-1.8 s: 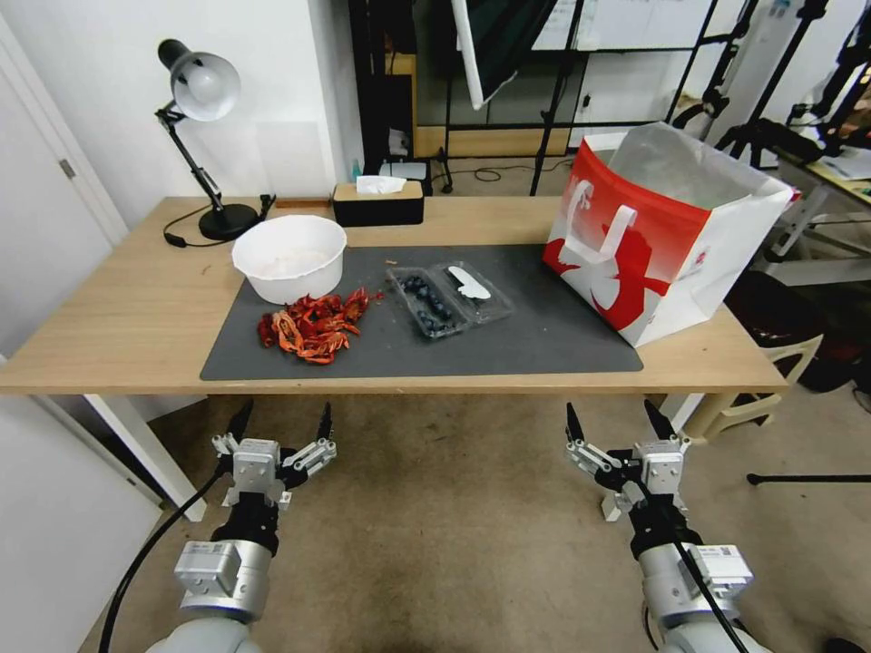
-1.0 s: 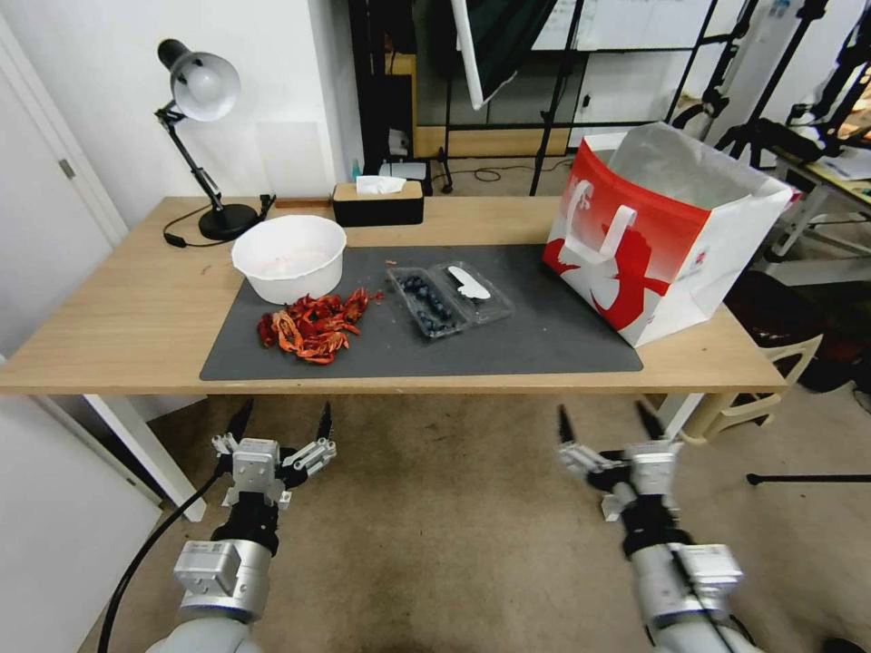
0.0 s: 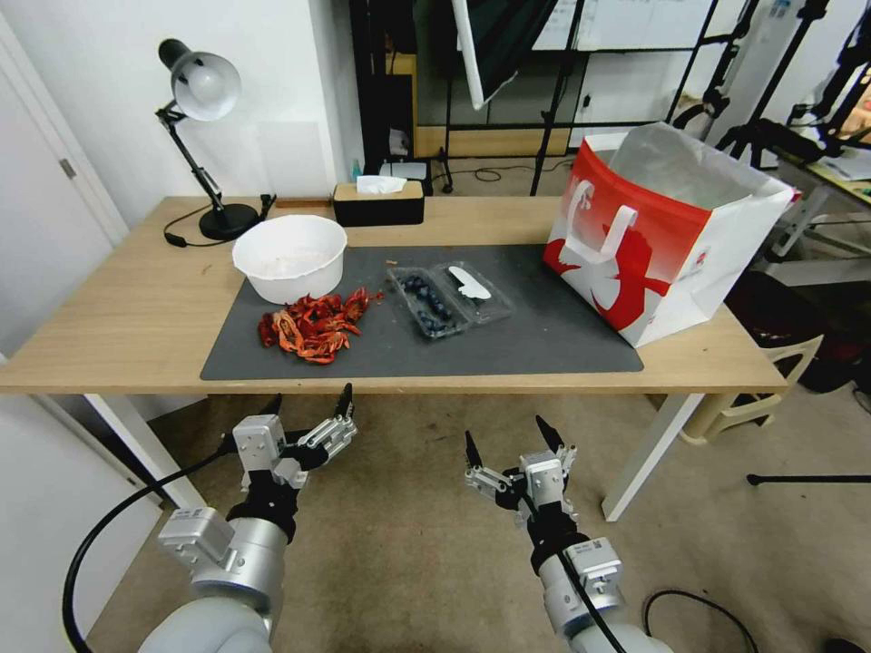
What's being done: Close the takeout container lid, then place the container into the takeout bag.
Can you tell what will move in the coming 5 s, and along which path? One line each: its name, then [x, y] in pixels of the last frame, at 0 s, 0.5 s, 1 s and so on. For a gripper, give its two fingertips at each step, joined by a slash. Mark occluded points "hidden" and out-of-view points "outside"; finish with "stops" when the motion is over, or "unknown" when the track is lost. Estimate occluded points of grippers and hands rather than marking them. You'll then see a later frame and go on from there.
robot's left gripper: [283, 396]/[349, 385] [285, 398]/[351, 391] [283, 406]/[347, 400] [275, 412]/[340, 405] [265, 416]/[331, 408] [267, 419]/[331, 411] stops
robot's right gripper: [535, 419]/[468, 434] [560, 402]/[490, 415] [578, 352]/[519, 351] [530, 340]/[496, 315] [498, 334]/[472, 299] [486, 334]/[459, 298] [475, 331]/[448, 295] [467, 328]/[440, 294] [459, 326]/[432, 293] [452, 322]/[425, 290] [444, 328]/[416, 296]

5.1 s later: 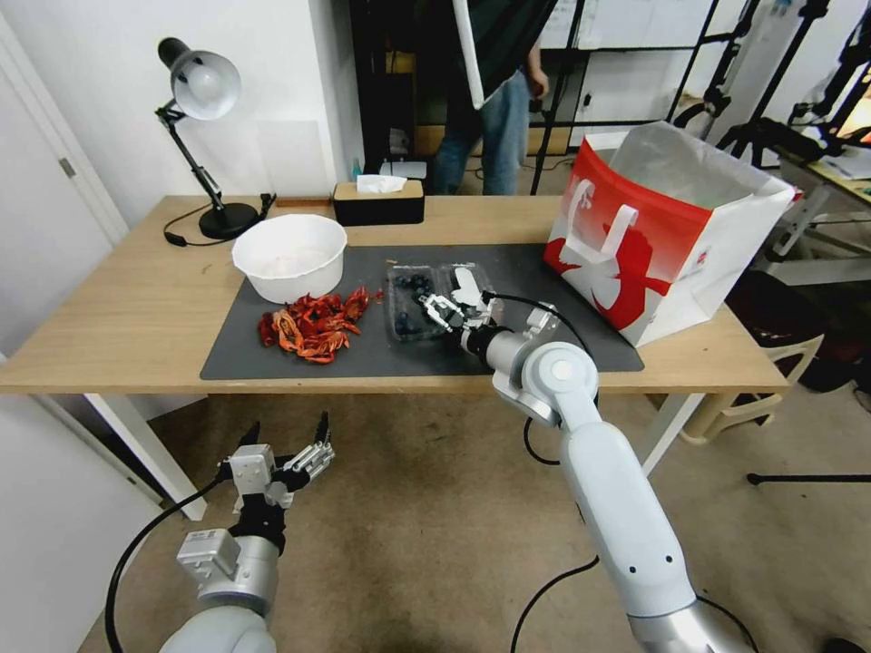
robot's right gripper: [442, 330]/[413, 298] [434, 335]/[405, 304] [434, 339]/[404, 308] [473, 338]/[435, 317] [560, 327]/[499, 337] [570, 392]/[505, 399] [564, 399]/[500, 405] [503, 383]/[460, 369] [451, 361]/[432, 323] [446, 347]/[429, 302] [445, 351]/[428, 304]

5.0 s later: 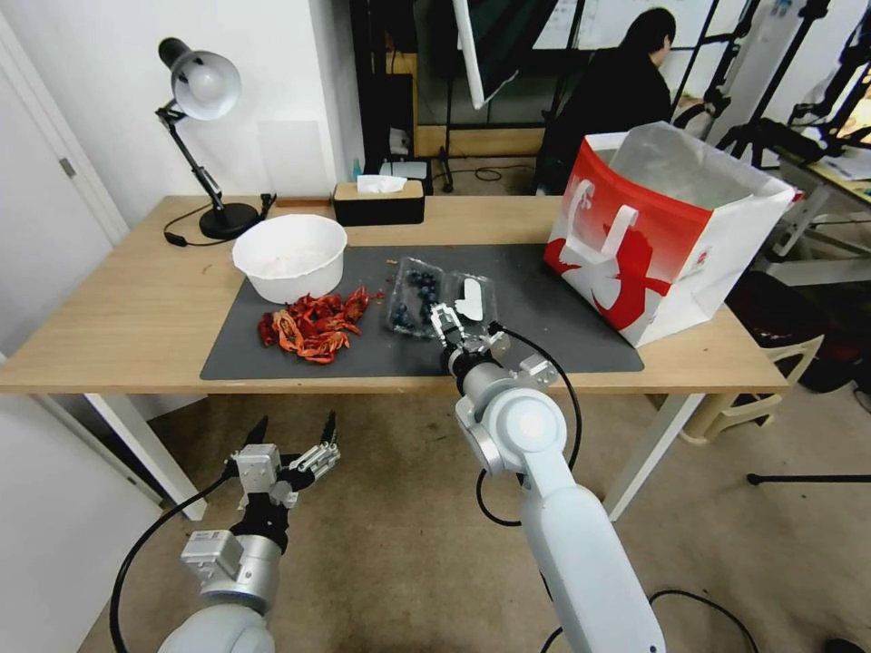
clear plastic takeout container: [440, 301] [440, 301] [440, 301] [442, 301] [441, 292] [429, 292] [422, 292] [419, 292] stops
robot's left gripper: [269, 418]/[333, 412] [268, 419]/[332, 413] [268, 419]/[331, 414] [266, 420]/[330, 414] [267, 421]/[331, 415] [269, 424]/[333, 417] [269, 425]/[332, 417] [268, 423]/[331, 416] [268, 421]/[331, 413] [278, 410]/[338, 401] [294, 372]/[339, 348]
robot's right gripper: [445, 351]/[428, 304] [441, 348]/[425, 302] [442, 343]/[425, 298] [456, 324]/[436, 281] [483, 294]/[454, 257] [469, 269]/[436, 240] [433, 281]/[407, 252] [419, 297]/[398, 258] [415, 300]/[402, 277] [414, 303]/[414, 303] [417, 309]/[417, 309]

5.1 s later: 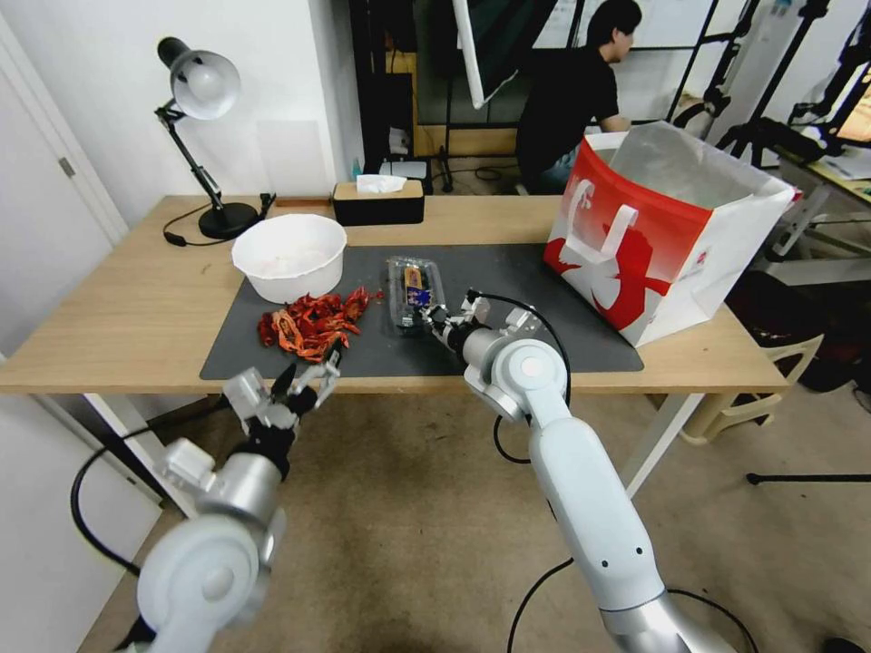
robot's left gripper: [299, 361]/[340, 335] [315, 340]/[349, 312] [326, 304]/[356, 276] [347, 300]/[378, 273] [363, 308]/[398, 287] [374, 302]/[410, 282] [384, 304]/[420, 284] [386, 304]/[422, 284] [400, 297]/[417, 287] [408, 291]/[408, 291] [411, 291]/[411, 291]
robot's right gripper: [417, 311]/[417, 311] [420, 315]/[420, 315] [418, 317]/[417, 317] [416, 318]/[416, 318] [417, 319]/[417, 319] [418, 320]/[418, 320] [419, 321]/[419, 321] [418, 323]/[418, 322] [419, 323]/[419, 323] [421, 323]/[421, 323] [454, 306]/[453, 306]

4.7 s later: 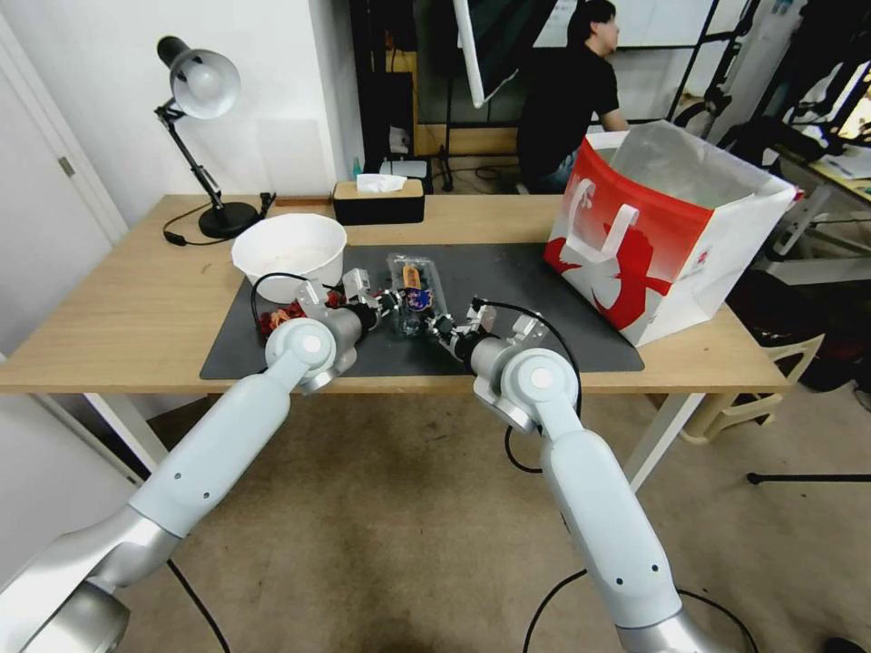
clear plastic takeout container: [418, 295] [422, 292] [427, 289] [431, 286] [460, 240] [497, 138] [545, 113] [596, 109] [646, 105] [670, 114] [687, 125]
robot's left gripper: [409, 291]/[409, 291] [412, 290]/[412, 290] [417, 283]/[417, 283] [422, 277]/[423, 277] [445, 238]/[446, 237] [491, 114]/[491, 114] [586, 75]/[586, 75] [626, 73]/[627, 73] [649, 90]/[649, 90] [674, 109]/[674, 109] [669, 113]/[683, 118]
robot's right gripper: [424, 318]/[424, 318] [483, 306]/[483, 306] [541, 320]/[514, 322] [584, 389]/[523, 393] [584, 432]/[523, 434] [573, 426]/[511, 429] [564, 416]/[503, 421] [563, 426]/[502, 432] stops

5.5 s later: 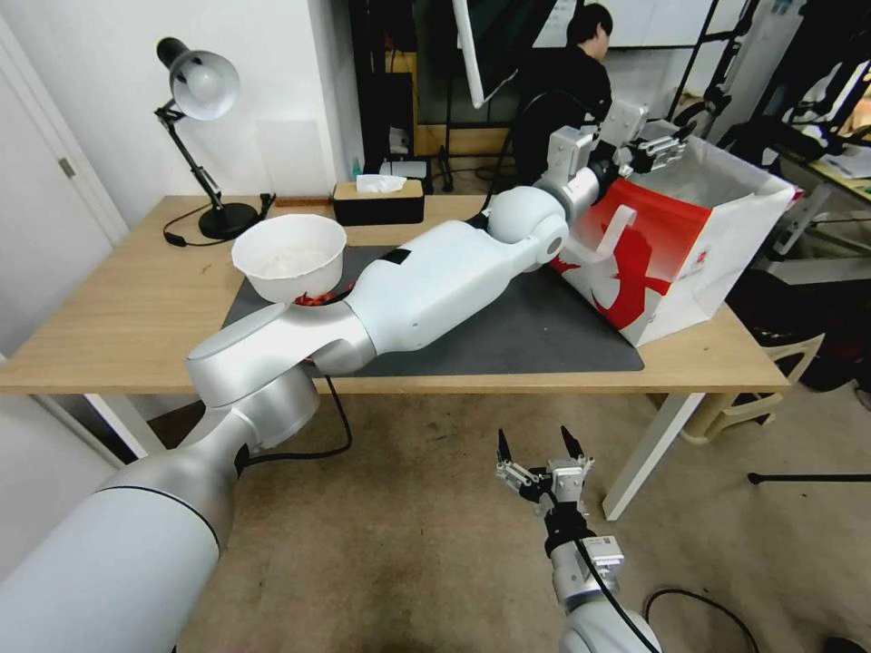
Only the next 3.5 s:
robot's left gripper: [651, 104]/[701, 119] [616, 127]/[684, 147] [534, 173]/[595, 192] [393, 263]/[449, 275] [302, 331]/[364, 337] [269, 383]/[333, 378] [269, 406]/[333, 400] [270, 405]/[334, 399]
robot's right gripper: [560, 428]/[500, 432] [559, 426]/[499, 430] [559, 423]/[498, 427] [565, 411]/[503, 416] [567, 387]/[504, 396] [578, 383]/[514, 390] [578, 391]/[515, 397] [577, 391]/[515, 397]

